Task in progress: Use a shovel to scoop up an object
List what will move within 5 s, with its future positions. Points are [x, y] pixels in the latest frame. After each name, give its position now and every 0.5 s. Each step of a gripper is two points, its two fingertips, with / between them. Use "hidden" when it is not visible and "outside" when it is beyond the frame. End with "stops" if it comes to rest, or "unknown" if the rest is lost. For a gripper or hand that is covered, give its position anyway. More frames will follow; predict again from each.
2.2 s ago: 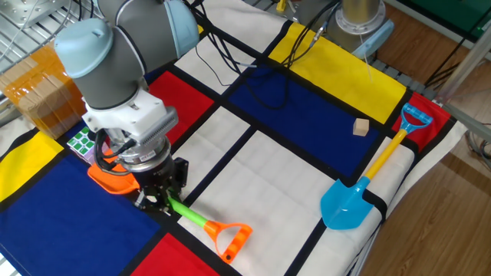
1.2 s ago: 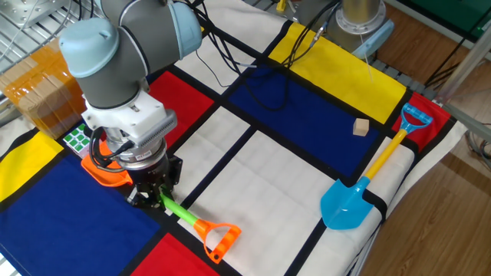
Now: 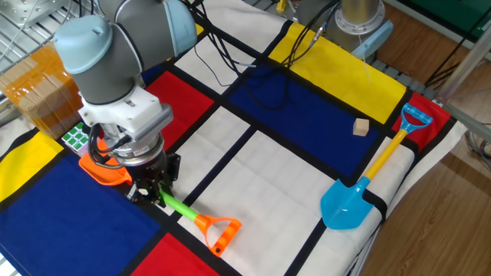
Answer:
orange shovel with green shaft: [156, 193] [150, 187] [146, 182] [145, 182] [144, 182] [143, 186] [141, 184] [139, 178] [137, 173] [146, 176] [156, 182]
Rubik's cube: [79, 141] [74, 136] [70, 133] stops
black two-finger gripper: [160, 205]/[169, 193] [155, 199]/[164, 188] [151, 195]/[160, 183] [150, 194]/[160, 183] [149, 193]/[159, 182] [145, 196]/[156, 186] [144, 195]/[155, 184] [141, 189]/[153, 178] [139, 185]/[151, 174] [147, 187]/[159, 176] [155, 193]/[168, 182]

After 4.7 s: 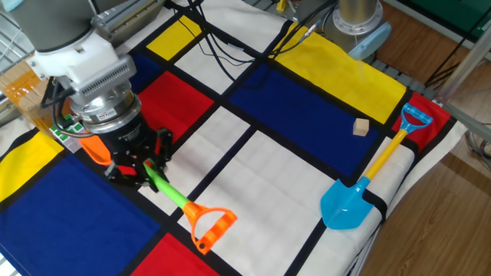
orange shovel with green shaft: [153, 179] [158, 184] [160, 185] [163, 187] [164, 188] [161, 186] [158, 185] [157, 185] [158, 185] [153, 183] [153, 183]
black two-finger gripper: [152, 189]/[165, 178] [157, 195]/[170, 186] [160, 197]/[173, 187] [163, 199]/[176, 188] [165, 199]/[178, 189] [162, 197]/[175, 187] [158, 196]/[172, 186] [157, 195]/[170, 186] [158, 195]/[171, 186] [153, 194]/[166, 184] [153, 194]/[166, 184]

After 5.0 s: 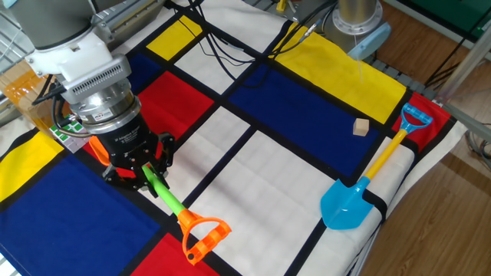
orange shovel with green shaft: [153, 183] [153, 183] [153, 183] [150, 180] [148, 179] [147, 179] [150, 182] [147, 193] [144, 198] [136, 197] [135, 194]
black two-finger gripper: [153, 194]/[166, 184] [153, 194]/[166, 184] [153, 193]/[166, 183] [150, 191]/[163, 181] [148, 189]/[161, 179] [148, 189]/[161, 179] [150, 192]/[163, 182] [147, 202]/[159, 191] [142, 206]/[154, 195] [134, 206]/[147, 195] [133, 203]/[145, 192]

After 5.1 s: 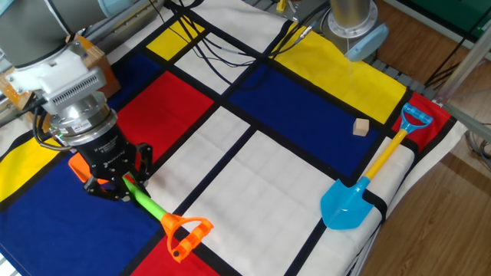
orange shovel with green shaft: [135, 193] [133, 189] [131, 186] [128, 184] [126, 183] [125, 181] [123, 180] [119, 177] [114, 175] [114, 171] [114, 169]
black two-finger gripper: [133, 202]/[145, 191] [130, 198]/[142, 186] [126, 194]/[139, 183] [124, 192]/[136, 181] [122, 191]/[134, 179] [120, 189]/[133, 178] [119, 188]/[132, 177] [115, 186]/[127, 174] [110, 183]/[122, 172] [110, 179]/[122, 169] [110, 177]/[123, 167]

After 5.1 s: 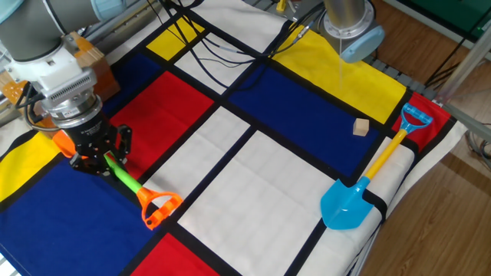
orange shovel with green shaft: [114, 169] [112, 168] [110, 168] [104, 167] [102, 167] stops
black two-finger gripper: [110, 177]/[123, 166] [109, 176]/[121, 166] [107, 176]/[119, 165] [101, 175]/[114, 164] [100, 175]/[113, 165] stops

